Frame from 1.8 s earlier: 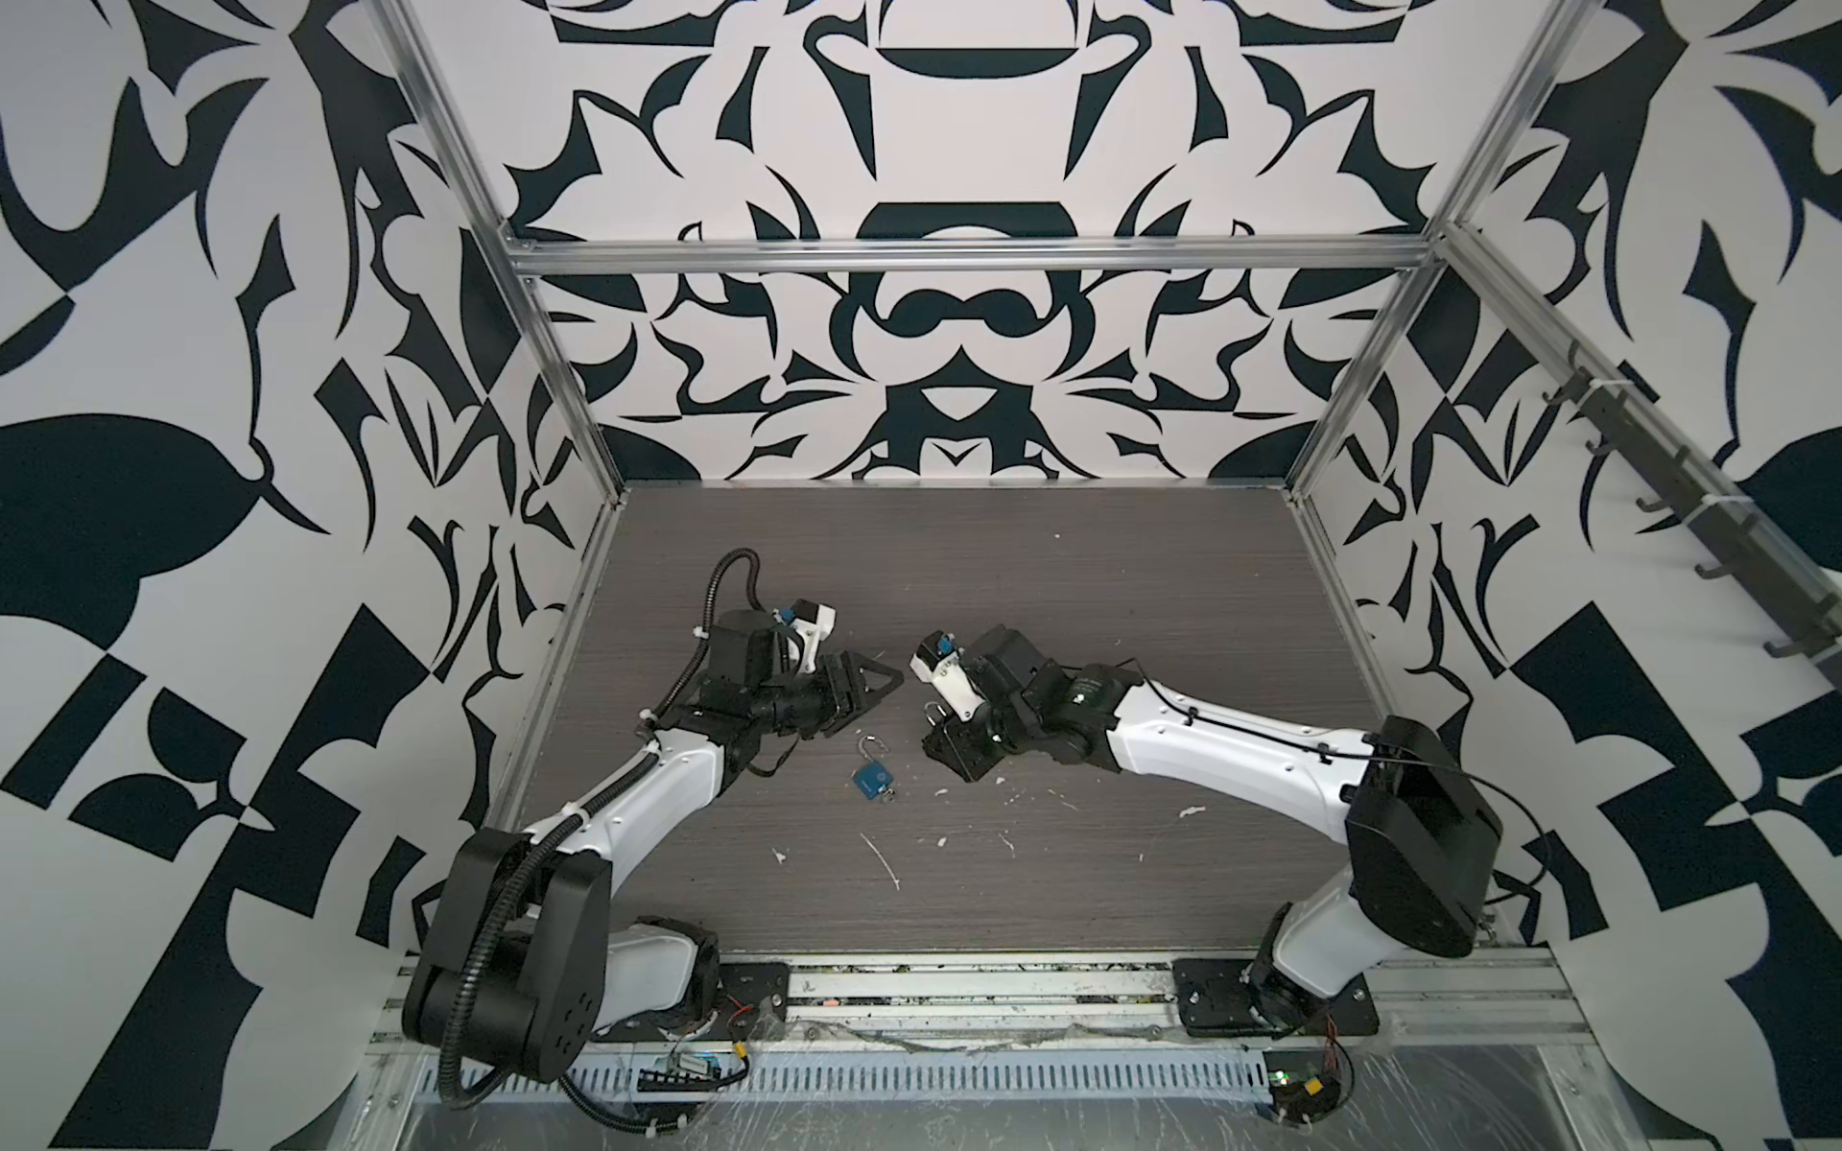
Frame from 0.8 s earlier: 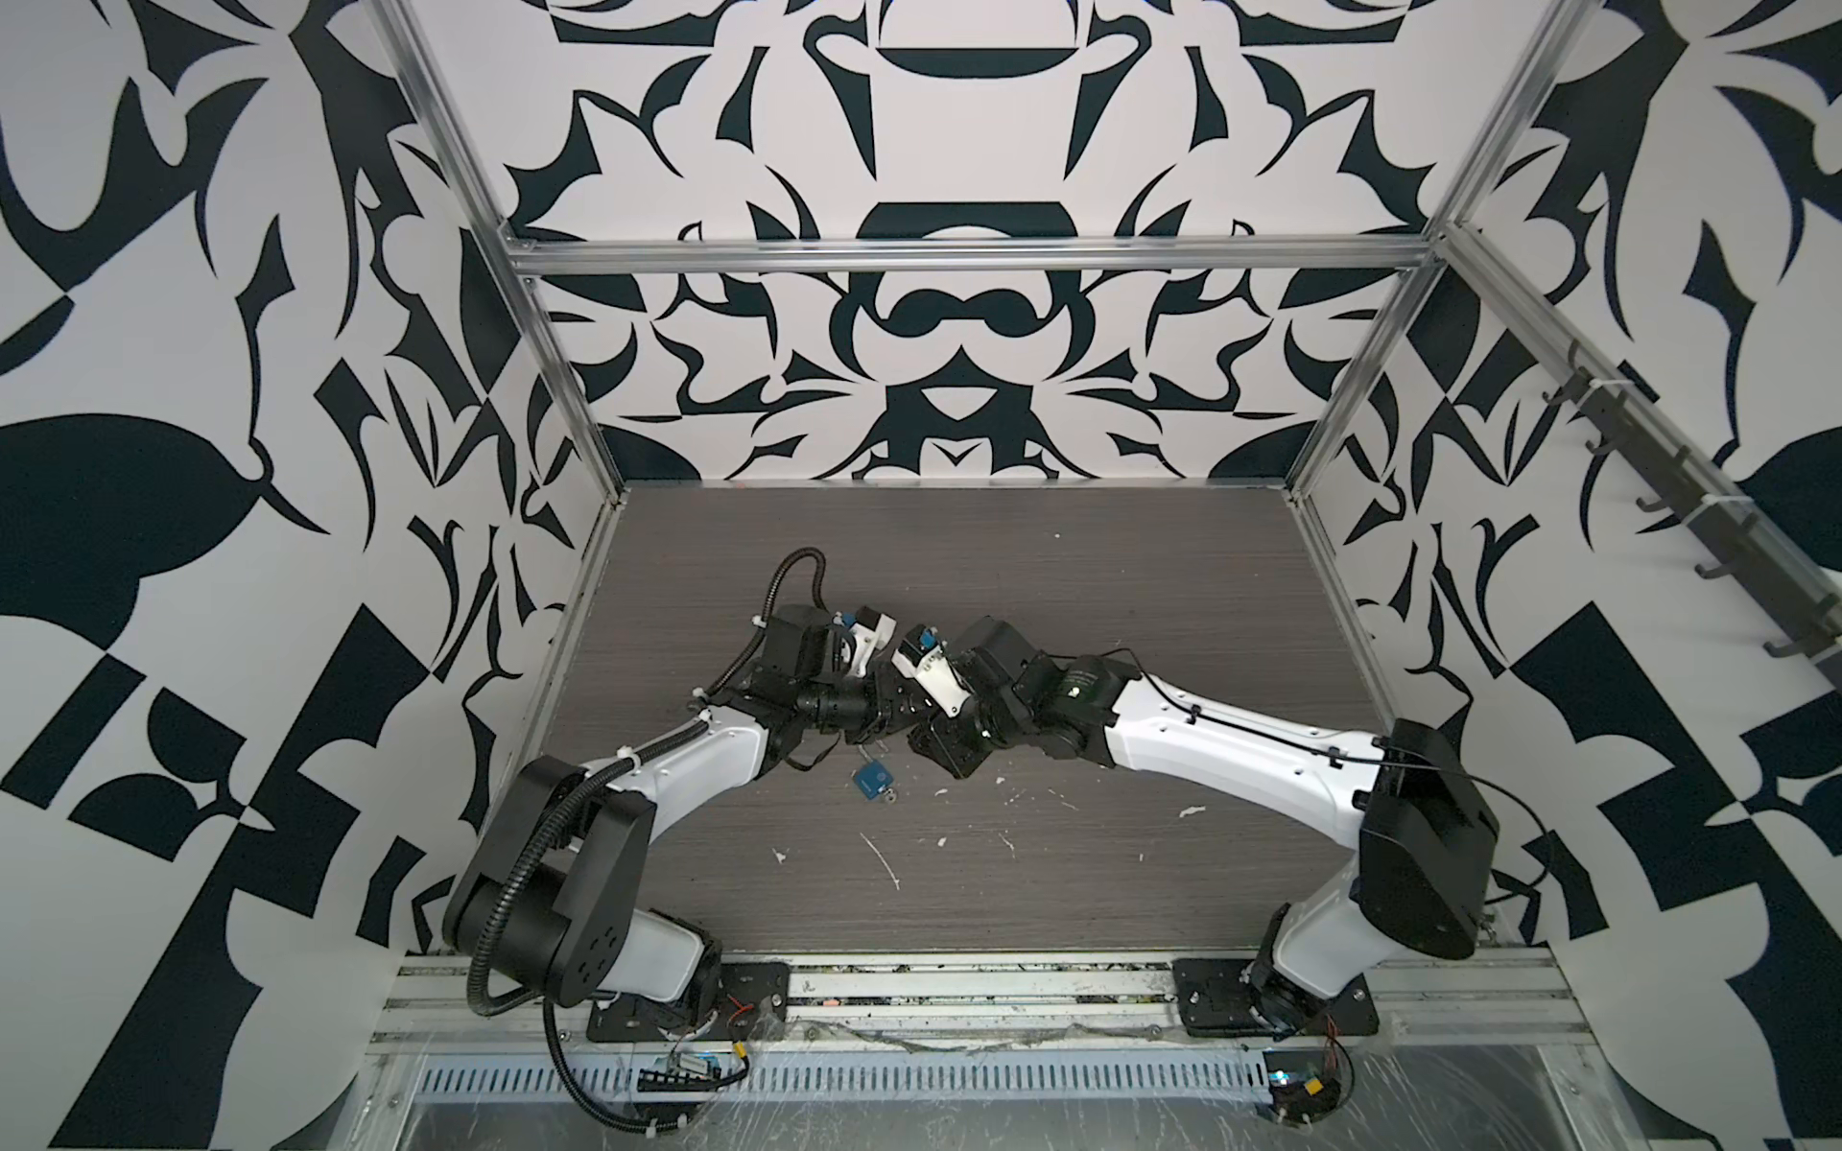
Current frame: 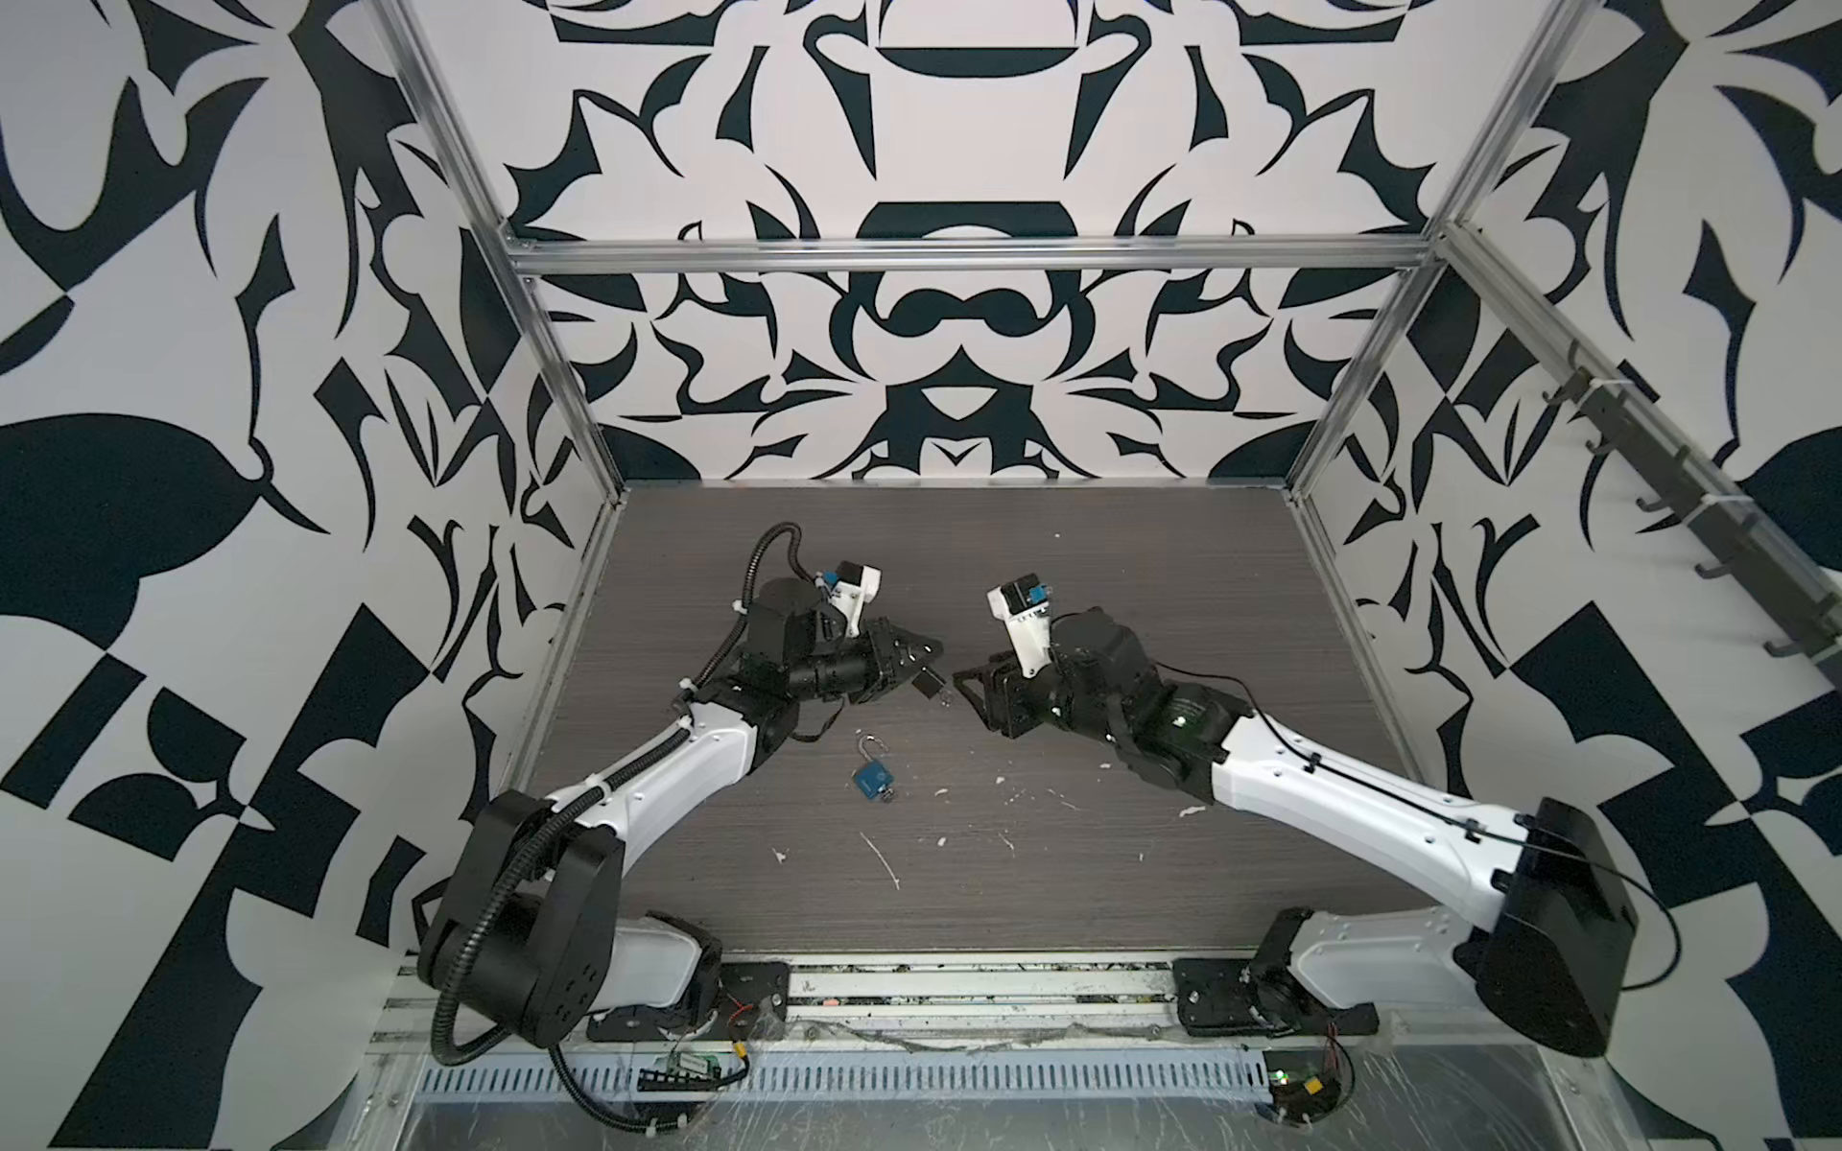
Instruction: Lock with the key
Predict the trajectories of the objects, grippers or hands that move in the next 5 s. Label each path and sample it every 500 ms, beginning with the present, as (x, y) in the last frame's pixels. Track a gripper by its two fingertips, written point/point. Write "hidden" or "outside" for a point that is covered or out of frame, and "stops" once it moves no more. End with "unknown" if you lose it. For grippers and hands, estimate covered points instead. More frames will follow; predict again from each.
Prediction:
black padlock: (927, 682) (930, 642) (935, 627) (939, 627) (941, 627) (941, 627) (941, 627) (943, 626) (952, 623) (972, 631) (973, 641)
small silver key: (941, 702) (953, 656) (958, 639) hidden hidden hidden hidden hidden hidden hidden hidden
robot's left gripper: (940, 651)/(942, 649) (938, 611)/(940, 608) (942, 593)/(943, 590) (947, 589)/(947, 586) (949, 593)/(950, 590) (950, 593)/(950, 590) (950, 592)/(951, 589) (951, 593)/(951, 590) (946, 610)/(960, 573) (898, 592)/(946, 593) (931, 597)/(960, 609)
robot's right gripper: (957, 677)/(990, 662) (995, 653)/(1024, 641) (975, 654)/(995, 641) (948, 637)/(967, 624) (938, 628)/(948, 621) (936, 628)/(945, 622) (936, 629)/(945, 623) (941, 634)/(946, 630) (954, 634)/(958, 631) (981, 637)/(985, 637) (976, 653)/(978, 656)

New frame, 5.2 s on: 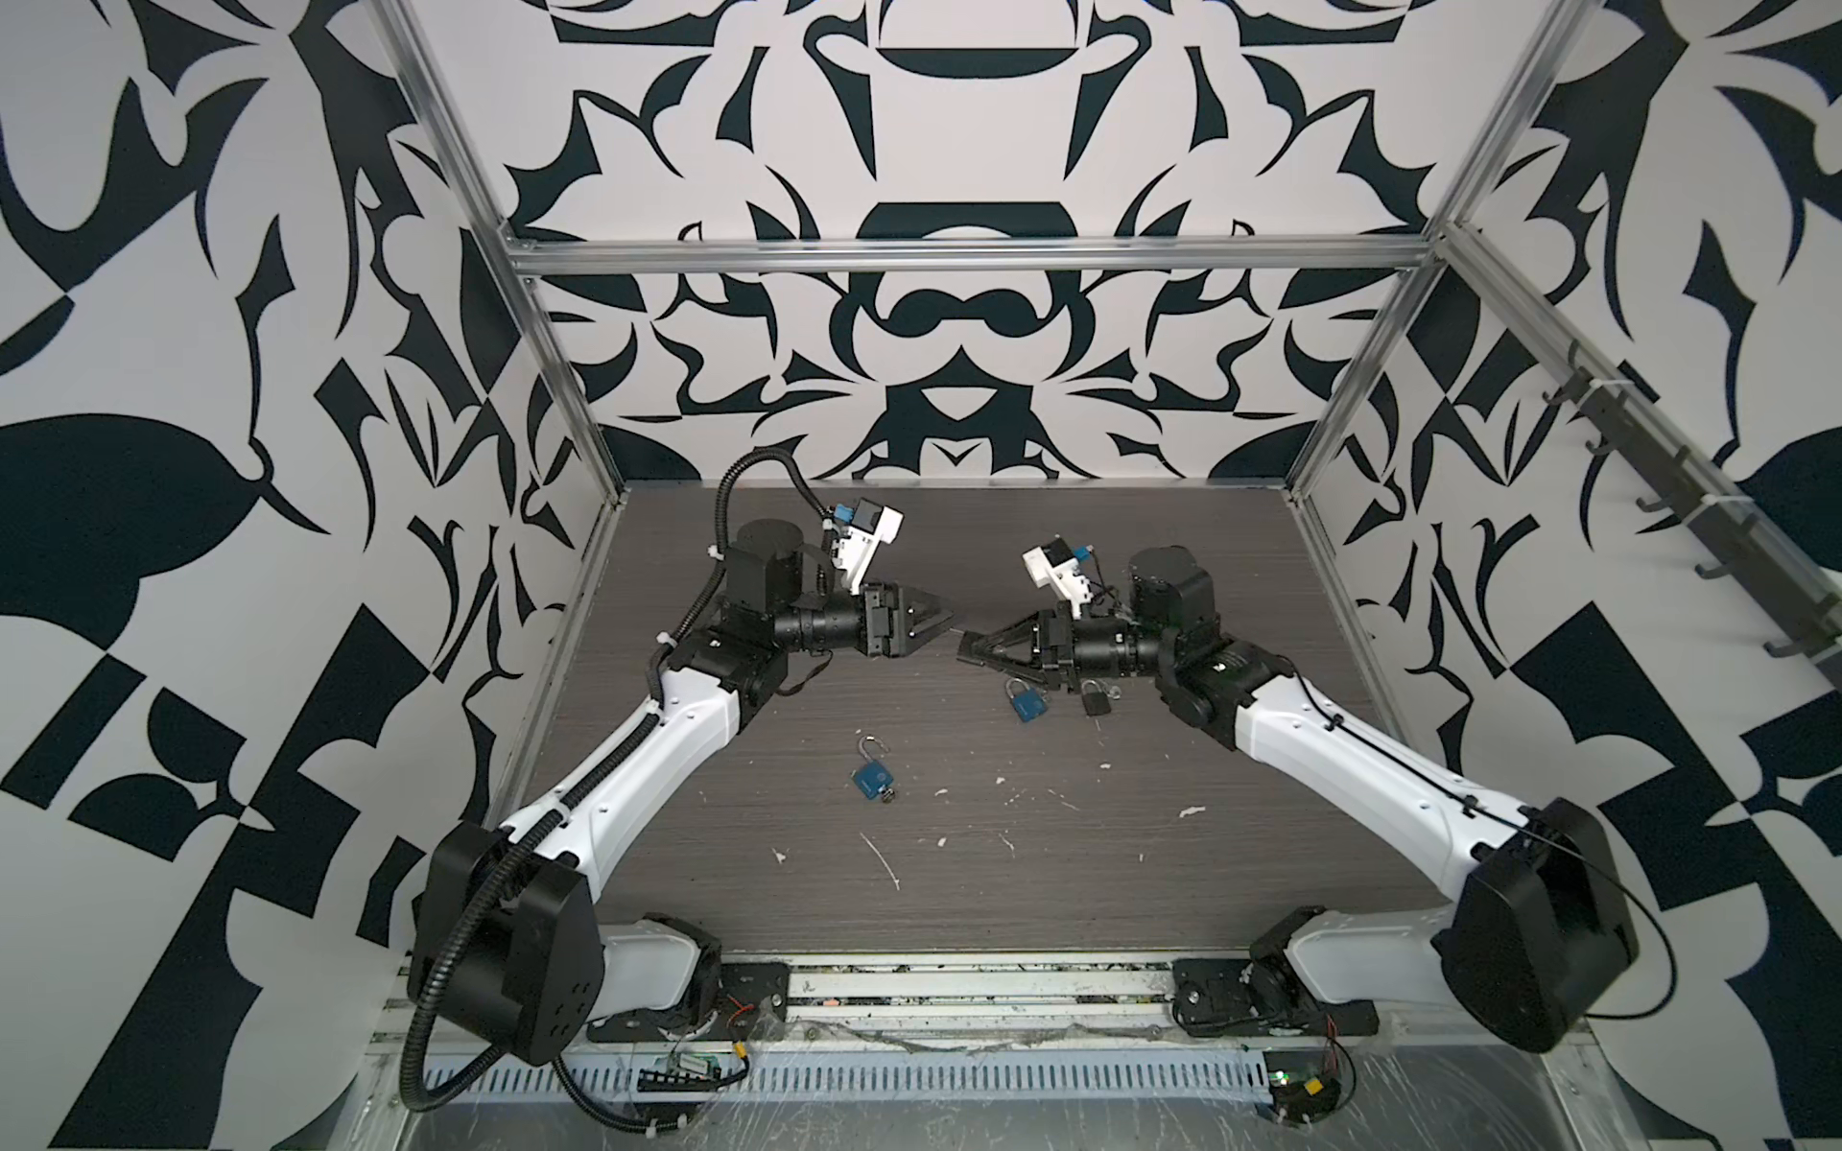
robot's left gripper: (940, 605)/(964, 612) (952, 604)/(968, 609) (953, 611)/(966, 614) (955, 620)/(964, 621) (955, 629)/(962, 629) (956, 627)/(959, 627) (956, 626)/(959, 626) (957, 639)/(959, 638) stops

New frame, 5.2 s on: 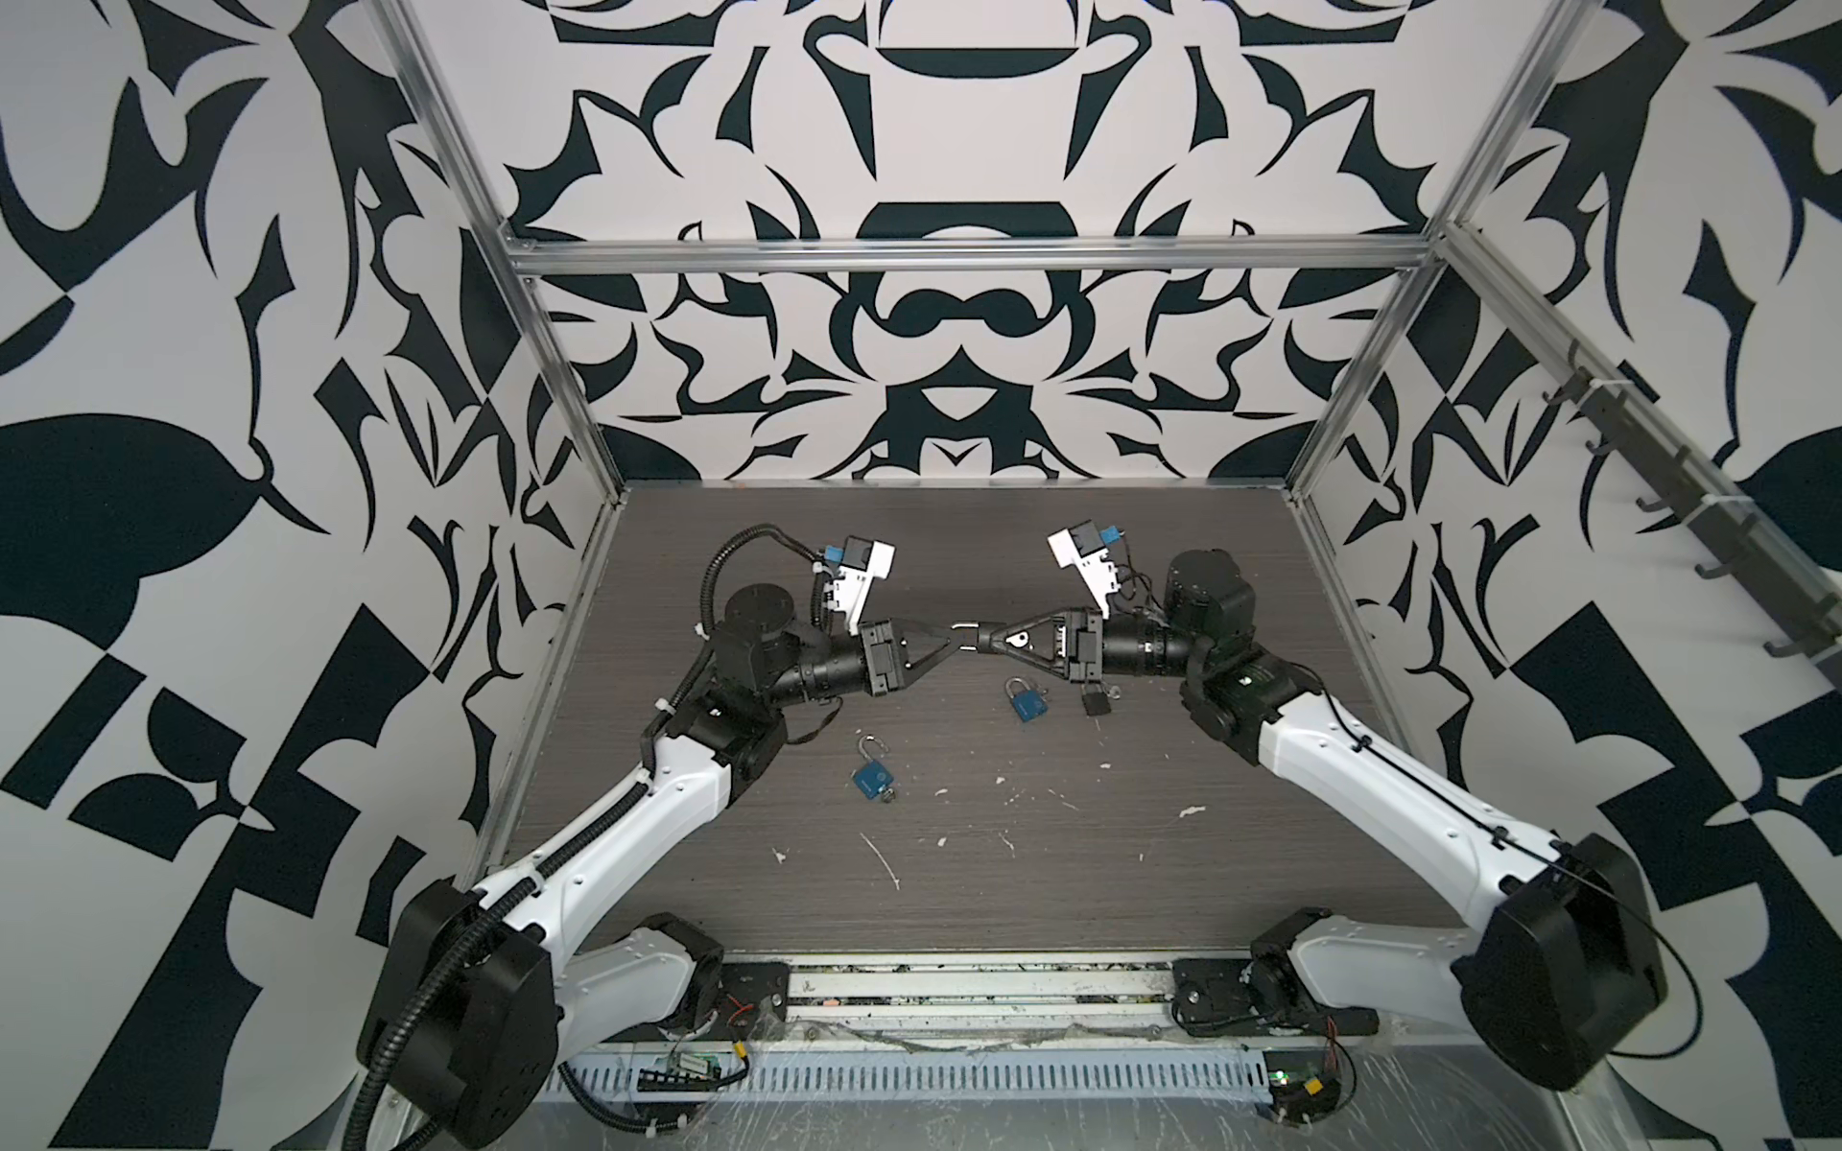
robot's left gripper: (966, 642)/(967, 642) (964, 640)/(966, 640) (961, 633)/(963, 633) (959, 630)/(961, 630) (951, 638)/(965, 638) (930, 625)/(954, 634) (953, 633)/(965, 638) (964, 640)/(970, 641) stops

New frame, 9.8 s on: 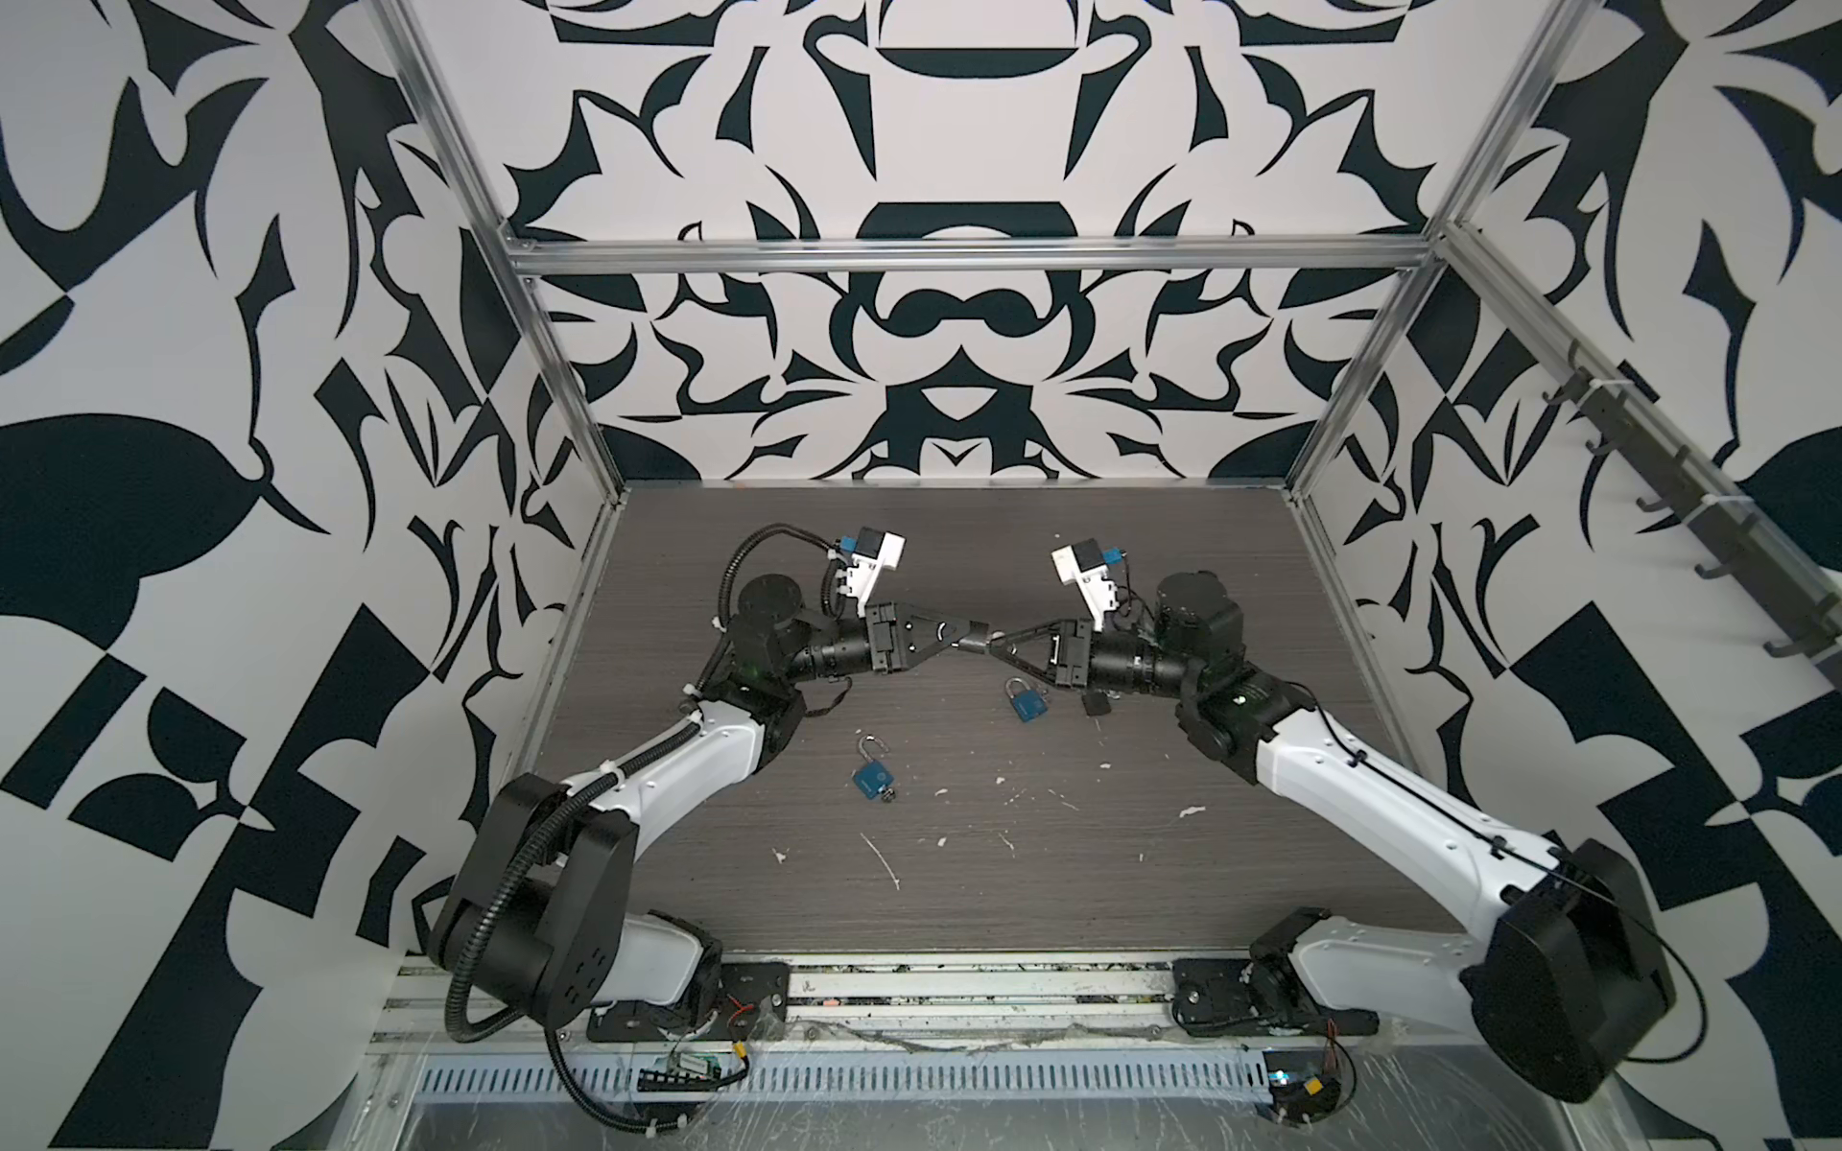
black padlock: (973, 630) (970, 630) (973, 650) (967, 699) (976, 725) stops
small silver key: (999, 636) (999, 636) (1027, 642) (1039, 665) (1042, 679) (1047, 689) (1048, 691) (1043, 696) (1026, 716) (1007, 716) (988, 716)
robot's left gripper: (965, 626)/(967, 625) (963, 625)/(965, 624) (967, 641)/(970, 641) (968, 692)/(974, 694) (977, 717)/(984, 720) (977, 728)/(983, 732) (973, 708)/(994, 720) (943, 661)/(978, 680) (881, 561)/(948, 582) (868, 637)/(932, 637) (869, 658)/(930, 661)
robot's right gripper: (993, 646)/(993, 646) (1007, 644)/(1007, 644) (1035, 652)/(1035, 653) (1048, 673)/(1048, 673) (1051, 687)/(1052, 687) (1054, 698)/(1054, 698) (1056, 701)/(1057, 701) (1053, 699)/(1054, 700) (1033, 720)/(1034, 720) (994, 710)/(994, 710) (996, 715)/(996, 715)

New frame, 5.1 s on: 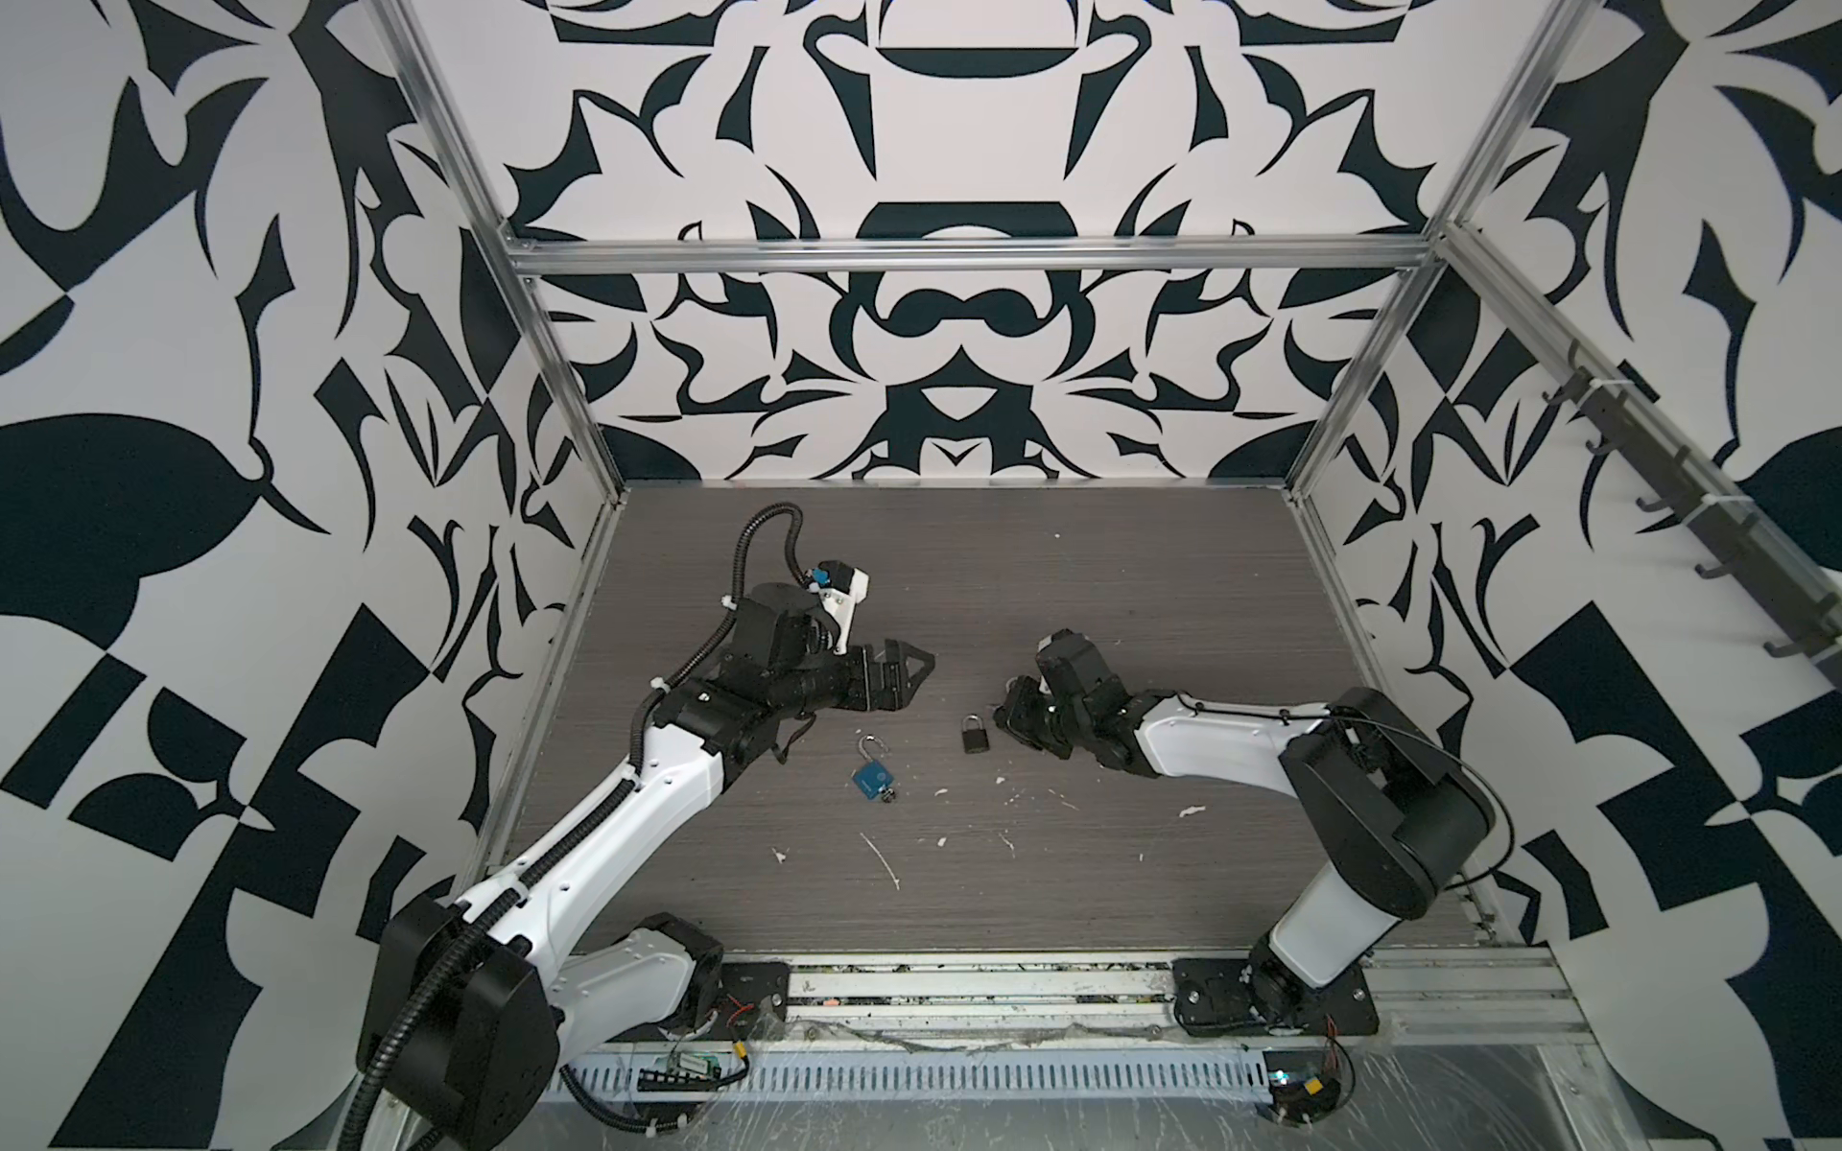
robot's left gripper: (872, 658)/(933, 662) (881, 663)/(938, 668) (849, 675)/(907, 674) (798, 705)/(847, 685) (795, 732)/(830, 700) (790, 746)/(823, 710) (792, 739)/(823, 705) (795, 733)/(826, 702) (782, 749)/(817, 707) (817, 708)/(848, 675) (881, 709)/(910, 684)
robot's right gripper: (997, 716)/(997, 716) (994, 722)/(999, 726) (955, 712)/(981, 716) (875, 753)/(909, 739) (856, 779)/(893, 756) (853, 782)/(888, 760) (861, 792)/(892, 771) (870, 789)/(892, 774) (897, 773)/(920, 758) (895, 755)/(915, 738) (895, 751)/(915, 734)

